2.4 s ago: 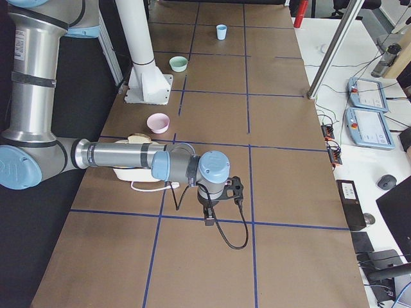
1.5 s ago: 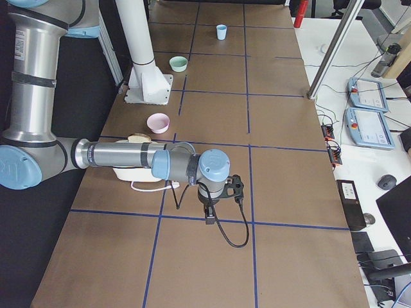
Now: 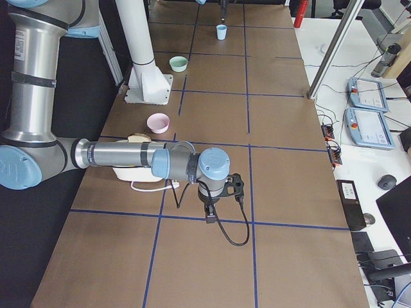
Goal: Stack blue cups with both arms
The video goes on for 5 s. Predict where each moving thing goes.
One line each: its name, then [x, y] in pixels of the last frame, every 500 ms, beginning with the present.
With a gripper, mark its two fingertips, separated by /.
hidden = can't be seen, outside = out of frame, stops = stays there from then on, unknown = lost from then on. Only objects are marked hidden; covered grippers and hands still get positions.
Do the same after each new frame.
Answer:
light blue cup: [222, 32] [222, 32] [222, 32] [225, 38] [228, 44] [231, 50] [228, 65] [225, 80] [224, 87] stops
robot's left gripper: [224, 19]/[223, 24] [222, 24]/[221, 30] [222, 28]/[221, 32] [221, 31]/[221, 31] [225, 34]/[225, 34] [231, 50]/[231, 50] [226, 72]/[226, 73] [224, 85]/[224, 85] [225, 80]/[224, 86] [227, 61]/[225, 68] [237, 31]/[233, 37]

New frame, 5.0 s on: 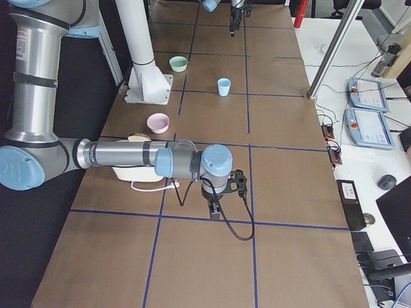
light blue cup: hidden hidden [210, 172] [210, 172] [210, 172] [210, 172] [210, 172] [211, 173] [217, 148] [225, 117] [229, 92]
robot's left gripper: [237, 31]/[232, 38] outside/[230, 4] outside stops
robot's right gripper: [209, 193]/[213, 215] [215, 188]/[219, 210] [218, 184]/[220, 206] [221, 167]/[222, 187] [215, 164]/[216, 182] [211, 168]/[212, 186] [210, 171]/[211, 187] [212, 178]/[212, 180] [215, 166]/[215, 167] [230, 128]/[230, 128] [225, 91]/[225, 91]

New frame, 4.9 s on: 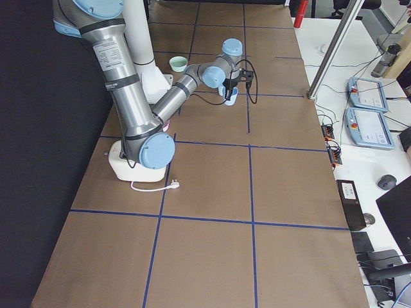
light blue cup: [231, 96] [226, 84] [222, 77] [223, 80] [223, 83] stops
robot's right gripper: [228, 98]/[228, 99] [221, 80]/[221, 81] [221, 79]/[221, 79] [223, 80]/[223, 81] [223, 78]/[221, 83] [237, 89]/[236, 101] [247, 127]/[251, 143] [227, 177]/[234, 196] [206, 201]/[209, 224] stops

